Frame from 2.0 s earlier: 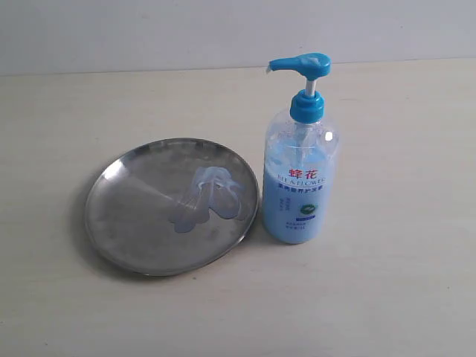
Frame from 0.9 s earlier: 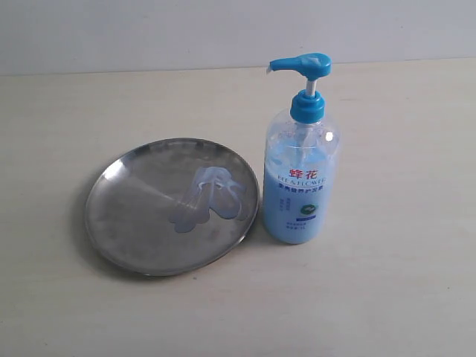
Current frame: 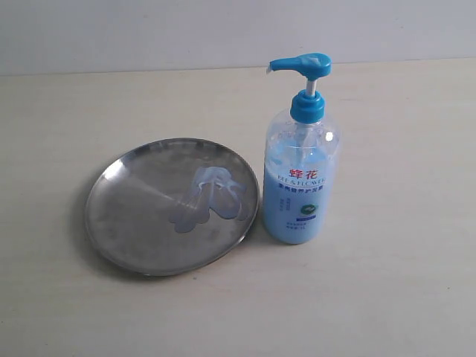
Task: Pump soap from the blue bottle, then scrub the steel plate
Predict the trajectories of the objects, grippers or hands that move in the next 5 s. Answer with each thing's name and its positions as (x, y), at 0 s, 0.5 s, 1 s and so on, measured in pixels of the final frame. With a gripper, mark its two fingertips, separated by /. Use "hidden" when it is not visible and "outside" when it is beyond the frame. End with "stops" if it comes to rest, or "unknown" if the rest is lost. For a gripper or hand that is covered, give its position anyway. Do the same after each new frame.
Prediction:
right gripper: outside outside outside outside outside (372, 228)/(378, 221) (360, 252)/(366, 245) (359, 260)/(365, 252) (314, 344)/(321, 335) (297, 272)/(306, 264) (321, 239)/(330, 231)

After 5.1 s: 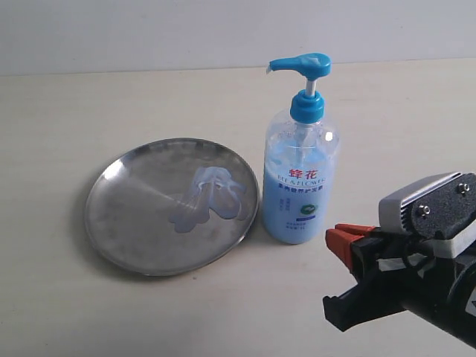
blue pump soap bottle: (300, 160) (300, 160) (299, 159) (298, 157) (297, 157) (297, 152) (290, 139) (278, 121) (247, 108) (240, 106) (234, 104)
right gripper: (327, 235)/(337, 227) (295, 225)/(370, 183) (280, 207)/(356, 177) (266, 188)/(341, 171) (260, 175)/(335, 164) (261, 168)/(335, 157) (262, 157)/(326, 138) (257, 143)/(315, 112) (232, 134)/(280, 94) (226, 132)/(273, 92) (221, 131)/(266, 89)

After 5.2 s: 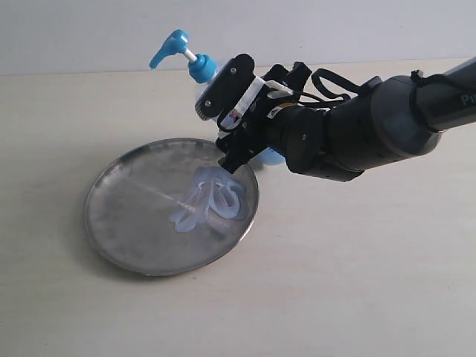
left gripper: outside outside outside outside outside (71, 19)/(71, 13) (122, 23)/(124, 16) (173, 29)/(177, 21) (173, 29)/(176, 21) (173, 28)/(176, 20) (176, 34)/(180, 25)

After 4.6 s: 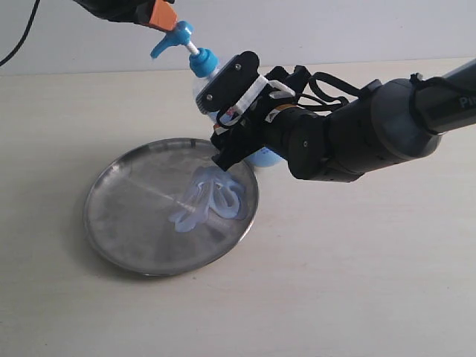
left gripper: (173, 28)/(176, 20) (177, 35)/(181, 27) (176, 35)/(180, 27) (179, 37)/(183, 29) (186, 56)/(191, 49) (158, 28)/(162, 21) (155, 27)/(159, 19) (157, 31)/(162, 23) (159, 34)/(164, 26) (161, 35)/(166, 27) (168, 35)/(173, 27)

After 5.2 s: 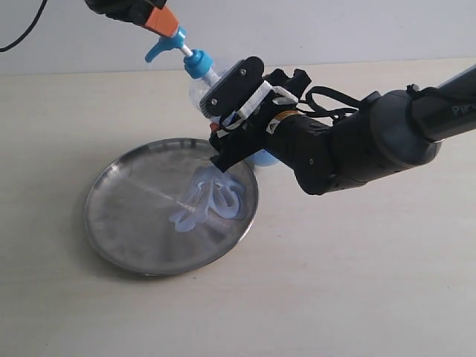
blue pump soap bottle: (227, 102) (216, 108) (218, 103) (219, 103) (219, 103) (220, 102) (221, 102) (221, 102) (222, 102) (224, 102) (226, 102)
round steel plate: (172, 206) (161, 210) stops
left gripper: (173, 34)/(177, 26) (185, 62)/(191, 54) (164, 20)/(170, 13) (164, 31)/(170, 23) (161, 29)/(167, 21) (161, 28)/(167, 20) (163, 28)/(169, 21) (164, 29)/(170, 22) (167, 30)/(173, 23) (171, 33)/(177, 26) (173, 36)/(178, 29)
right gripper: (212, 126)/(260, 80) (200, 130)/(251, 83) (203, 127)/(253, 80) (203, 127)/(253, 80) (203, 126)/(253, 80) (203, 126)/(254, 79) (204, 126)/(254, 79) (204, 126)/(255, 79) (205, 125)/(256, 79) (207, 124)/(257, 78) (208, 123)/(259, 77)

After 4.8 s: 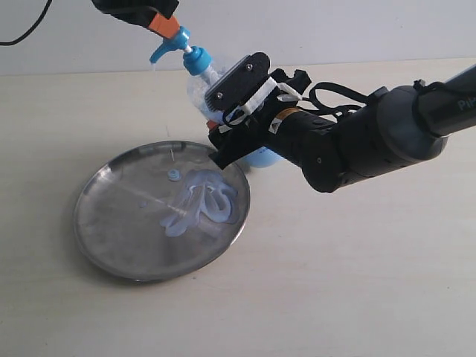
blue pump soap bottle: (226, 102) (227, 102) (235, 106) (220, 118) (244, 117) (268, 116) (291, 114) (289, 114) stops
left gripper: (173, 36)/(178, 29) (172, 38)/(178, 31) (169, 61)/(176, 53) (181, 44)/(187, 36) outside outside outside outside outside (80, 69)/(82, 58) (148, 119)/(152, 114)
right gripper: (208, 123)/(259, 77) (209, 123)/(259, 77) (215, 123)/(264, 78) (203, 133)/(253, 86) (233, 133)/(276, 100) (263, 134)/(300, 113) (291, 134)/(323, 126) (298, 138)/(334, 126) (316, 133)/(337, 122) (347, 121)/(355, 113) (382, 149)/(390, 141)

